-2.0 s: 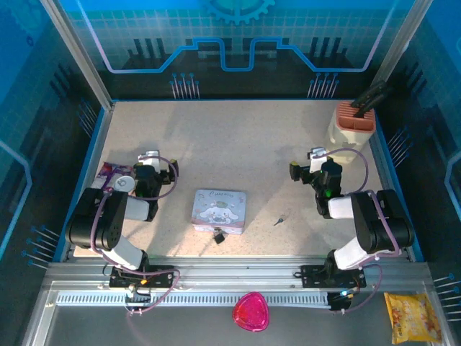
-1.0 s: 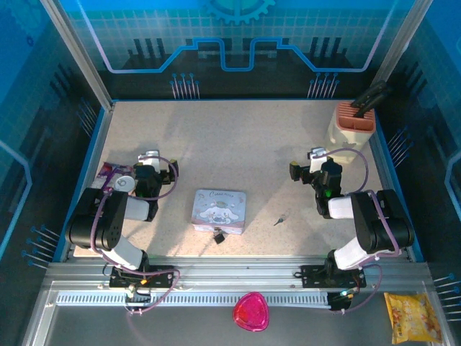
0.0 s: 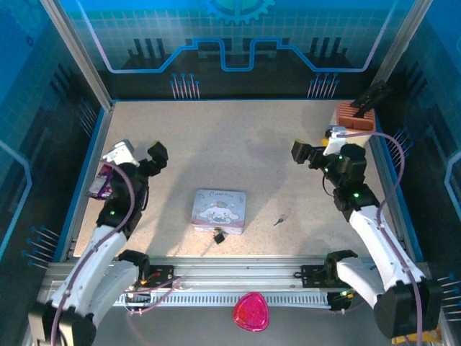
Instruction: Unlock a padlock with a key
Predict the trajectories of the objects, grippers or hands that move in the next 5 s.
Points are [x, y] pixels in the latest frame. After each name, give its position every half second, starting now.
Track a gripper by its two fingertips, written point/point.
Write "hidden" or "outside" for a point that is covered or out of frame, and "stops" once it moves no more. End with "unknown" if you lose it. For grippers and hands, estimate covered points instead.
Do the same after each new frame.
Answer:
robot's left gripper: [130, 155]/[154, 144] [151, 182]/[173, 175] [173, 195]/[194, 194] [176, 196]/[195, 197] stops
robot's right gripper: [297, 141]/[322, 142] [287, 179]/[307, 188] [277, 212]/[296, 217] [279, 219]/[290, 222] [280, 220]/[287, 222] [280, 219]/[282, 219] [279, 217]/[284, 218] [274, 215]/[285, 215] [276, 216]/[284, 216] [278, 216]/[282, 216] [279, 213]/[279, 213]

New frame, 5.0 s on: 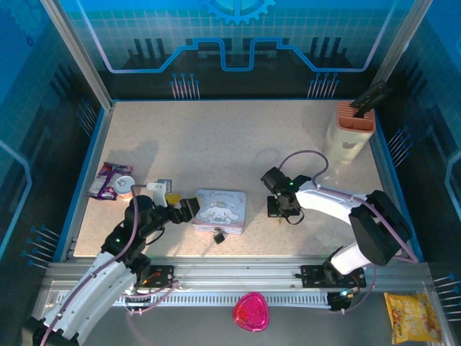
small key with dark head: [279, 217] hidden [256, 167] [254, 168] [252, 168] [244, 166] [231, 163] [230, 172] stops
robot's left gripper: [177, 195]/[197, 197] [188, 196]/[206, 200] [224, 176]/[238, 190] [241, 164]/[248, 174] [248, 168]/[248, 169] [233, 160]/[233, 161] [228, 167]/[228, 167] [226, 178]/[227, 178] stops
robot's right gripper: [279, 213]/[279, 213] [273, 193]/[273, 193] [257, 166]/[258, 167] [252, 167]/[252, 167] [254, 166]/[254, 166] [262, 160]/[270, 164] [252, 189]/[263, 175] [235, 194]/[243, 179] [230, 181]/[236, 172] [232, 175]/[237, 168] [230, 175]/[234, 170]

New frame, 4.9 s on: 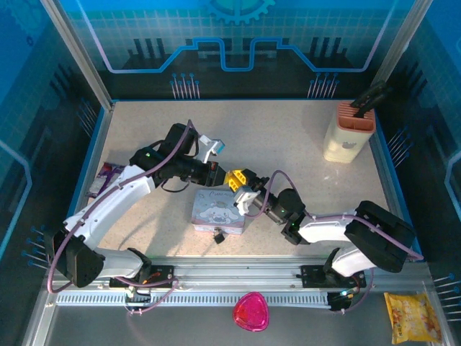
small key with dark head: [230, 172] [230, 172] [230, 172] [234, 177] [236, 182] [239, 192] [236, 195] [236, 195] [236, 194] [236, 193] [234, 190]
robot's left gripper: [225, 180]/[225, 180] [225, 181]/[225, 181] [224, 179]/[228, 180] [216, 173]/[227, 177] [213, 173]/[221, 182] [226, 178]/[230, 187] [234, 186]/[235, 194] [234, 184]/[237, 195] [230, 179]/[234, 192] [232, 183]/[234, 189] [233, 185]/[233, 185]
robot's right gripper: [231, 175]/[234, 170] [231, 171]/[231, 171] [233, 170]/[233, 169] [236, 174]/[237, 174] [239, 179]/[239, 179] [242, 191]/[242, 191] [238, 194]/[239, 194] [238, 194]/[238, 194] [238, 194]/[239, 193] [238, 194]/[238, 194] [236, 196]/[241, 190]

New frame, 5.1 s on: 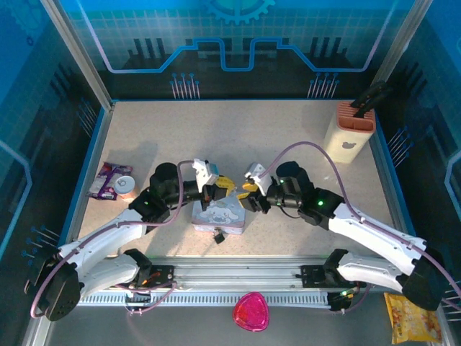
small key with dark head: [234, 189] [235, 183] [236, 178] [236, 174] [239, 175] [250, 179] [261, 183] [268, 187] stops
blue and pink cartoon tin box: [219, 211] [219, 211] [219, 211] [219, 211] [219, 211] [219, 211] [219, 211] [219, 211] [220, 210] [226, 192] [234, 175]
robot's left gripper: [233, 182]/[233, 183] [232, 174]/[232, 174] [233, 171]/[233, 171] [235, 169]/[235, 170] [236, 169]/[236, 169] [231, 165]/[236, 172] [192, 178]/[209, 180] [192, 226]/[212, 230] [208, 226]/[227, 228] [220, 212]/[238, 213] [230, 189]/[248, 189]
robot's right gripper: [239, 196]/[244, 188] [242, 182]/[245, 176] [238, 178]/[240, 173] [237, 179]/[238, 176] [238, 177]/[238, 177] [242, 177]/[242, 177] [264, 181]/[265, 181] [271, 190]/[271, 190] stops

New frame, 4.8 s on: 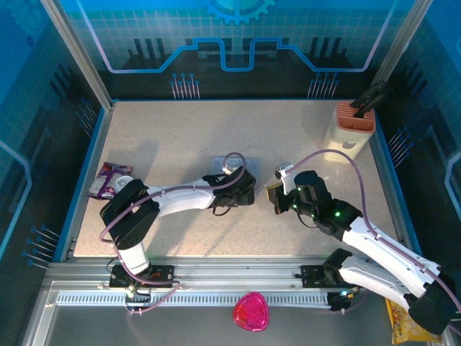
small key with dark head: [267, 187] [267, 189] [261, 195] [262, 197] [263, 199] [264, 203] [262, 210] [259, 210] [257, 207] [256, 205] [255, 202]
blue and pink cartoon tin box: [234, 177] [235, 173] [235, 173] [235, 173] [236, 172] [238, 173] [246, 175] [252, 176] [252, 177] [251, 178] [248, 178]
small black padlock: hidden [235, 197] [235, 197] hidden hidden hidden [246, 198] [249, 197] [249, 198] stops
robot's left gripper: [228, 193]/[247, 194] [221, 197]/[239, 199] [225, 195]/[240, 198] [229, 192]/[240, 194] [234, 191]/[239, 191] [238, 192]/[240, 192] [247, 191]/[249, 191] [251, 190]/[252, 189] [250, 191]/[252, 191] [250, 193]/[251, 192] [247, 195]/[249, 195]
robot's right gripper: [269, 190]/[269, 189] [270, 192]/[271, 191] [263, 196]/[264, 196] [265, 198]/[266, 198] [266, 202]/[266, 202] [270, 206]/[271, 206] [263, 214]/[263, 214] [261, 213]/[262, 213] [258, 209]/[258, 209] [259, 208]/[259, 208] [258, 203]/[258, 203]

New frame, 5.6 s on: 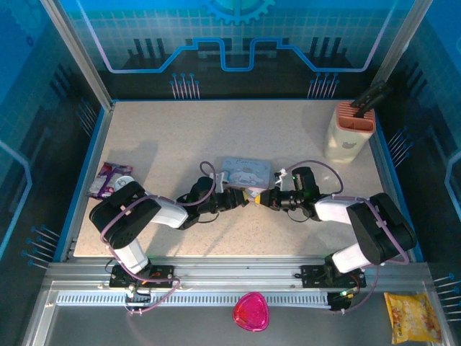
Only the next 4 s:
small black padlock: [245, 201] [246, 199] [246, 199] [247, 197] [247, 195] stops
robot's left gripper: [245, 195]/[246, 194] [246, 192]/[248, 192] [247, 192]/[248, 191] [247, 190]/[249, 190] [248, 188]/[249, 188] stops

